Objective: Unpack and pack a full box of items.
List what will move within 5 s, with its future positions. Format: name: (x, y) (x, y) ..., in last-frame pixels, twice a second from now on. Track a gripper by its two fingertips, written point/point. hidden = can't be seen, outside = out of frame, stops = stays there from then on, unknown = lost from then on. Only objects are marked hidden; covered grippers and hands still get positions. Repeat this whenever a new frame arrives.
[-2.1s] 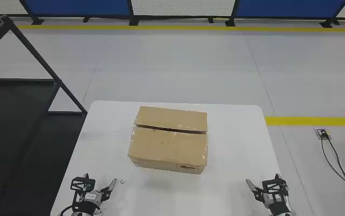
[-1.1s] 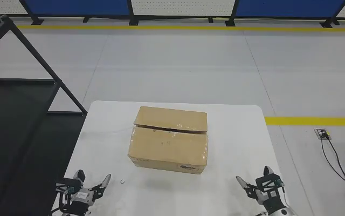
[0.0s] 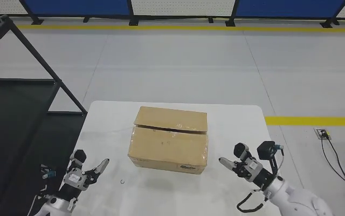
cardboard box: (169, 140) (169, 140) (169, 140) (169, 140) (169, 140) (169, 140) (168, 147) (167, 152) stops
robot's left gripper: (79, 151)/(109, 161) (76, 146)/(107, 155) (80, 141)/(111, 149) (84, 143)/(114, 149) (99, 143)/(128, 153) (105, 144)/(132, 156) (107, 147)/(134, 161) (98, 147)/(123, 160) (106, 158)/(130, 178) (108, 156)/(132, 176) (108, 156)/(132, 176)
robot's right gripper: (219, 161)/(237, 145) (220, 149)/(235, 140) (210, 137)/(217, 133) (208, 143)/(209, 137) (211, 153)/(205, 141) (208, 171)/(201, 152) (203, 184)/(198, 162) (201, 193)/(198, 170) (198, 194)/(196, 173) (220, 163)/(201, 155) (212, 150)/(198, 151)

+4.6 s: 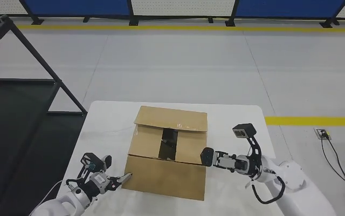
cardboard box: (167, 152) (167, 152) (167, 152) (167, 150) (168, 144) (168, 144) (168, 144) (168, 147) (167, 152) (165, 154) (165, 151)
robot's right gripper: (221, 162)/(201, 154) (207, 136)/(195, 145) (198, 121)/(194, 138) (201, 100)/(193, 118) (204, 83)/(196, 102) (196, 81)/(191, 101) (193, 71)/(197, 93) (187, 78)/(193, 100) (177, 84)/(187, 105) (174, 85)/(184, 106) (176, 82)/(184, 103)

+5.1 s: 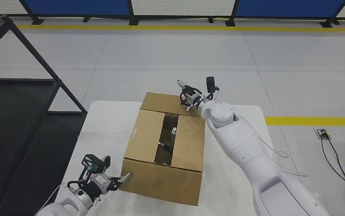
cardboard box: (165, 150) (165, 150) (164, 151) (164, 151) (165, 151) (169, 150) (171, 150) stops
robot's left gripper: (107, 157)/(133, 175) (107, 159)/(133, 179) (103, 155)/(128, 172) (91, 151)/(118, 158) (106, 150)/(132, 157) (112, 152)/(137, 163) (104, 150)/(130, 159) (89, 148)/(115, 153) (86, 149)/(112, 154) stops
robot's right gripper: (178, 79)/(184, 101) (180, 79)/(186, 101) (181, 79)/(186, 101) (180, 78)/(186, 100) (180, 77)/(183, 99) (171, 97)/(178, 114) (164, 107)/(174, 121) (155, 124)/(171, 134) (150, 122)/(163, 134) (143, 105)/(147, 125) (142, 106)/(146, 127)

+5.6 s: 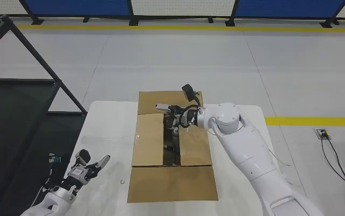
cardboard box: (172, 150) (172, 150) (169, 149) (167, 149) (163, 148) (160, 147) stops
robot's left gripper: (84, 152)/(110, 157) (83, 151)/(109, 157) (81, 151)/(107, 157) (81, 150)/(107, 155) (66, 152)/(92, 154) (69, 154)/(93, 159) (79, 155)/(105, 159) (80, 156)/(106, 160) (84, 157)/(110, 160) (79, 158)/(105, 160) (73, 155)/(100, 157)
robot's right gripper: (156, 105)/(168, 122) (151, 109)/(165, 126) (146, 104)/(156, 122) (129, 101)/(140, 120) (102, 112)/(123, 124) (92, 117)/(114, 129) (101, 106)/(121, 117) (154, 87)/(162, 101) (167, 93)/(165, 105) (174, 105)/(167, 113) (179, 115)/(168, 121)

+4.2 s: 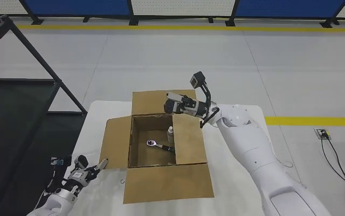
robot's left gripper: (82, 158)/(108, 160) (75, 156)/(102, 158) (72, 154)/(99, 157) (75, 156)/(103, 156) (76, 156)/(103, 157) (71, 153)/(97, 153) (42, 140)/(67, 146) (97, 122)/(116, 137) (139, 123)/(157, 128) (156, 134)/(176, 135) (157, 136)/(175, 133)
robot's right gripper: (168, 94)/(165, 106) (177, 110)/(168, 117) (178, 116)/(168, 122) (180, 118)/(169, 124) (179, 118)/(169, 124) (179, 117)/(169, 124) (180, 118)/(170, 125) (206, 131)/(189, 130) (217, 128)/(208, 137) (224, 129)/(212, 138) (222, 131)/(211, 140)

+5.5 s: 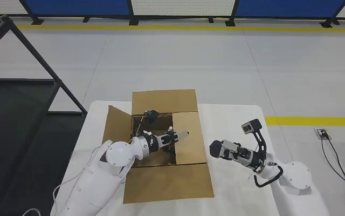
cardboard box: (161, 147) (162, 146) (162, 146) (162, 146) (162, 146) (162, 146) (163, 146) (166, 145) stops
robot's left gripper: (172, 137)/(188, 132) (178, 130)/(193, 128) (195, 128)/(215, 134) (166, 130)/(183, 130) (172, 138)/(189, 137) (184, 131)/(200, 132) (200, 129)/(222, 132) (208, 128)/(230, 127) (202, 122)/(222, 123) (162, 116)/(176, 119) (141, 121)/(151, 128)
robot's right gripper: (224, 142)/(210, 146) (221, 153)/(207, 152) (224, 170)/(208, 161) (224, 170)/(209, 161) (221, 171)/(208, 162) (220, 174)/(207, 164) (209, 178)/(201, 165) (219, 163)/(212, 158) (229, 130)/(226, 142) (222, 117)/(222, 133) (221, 117)/(221, 135)

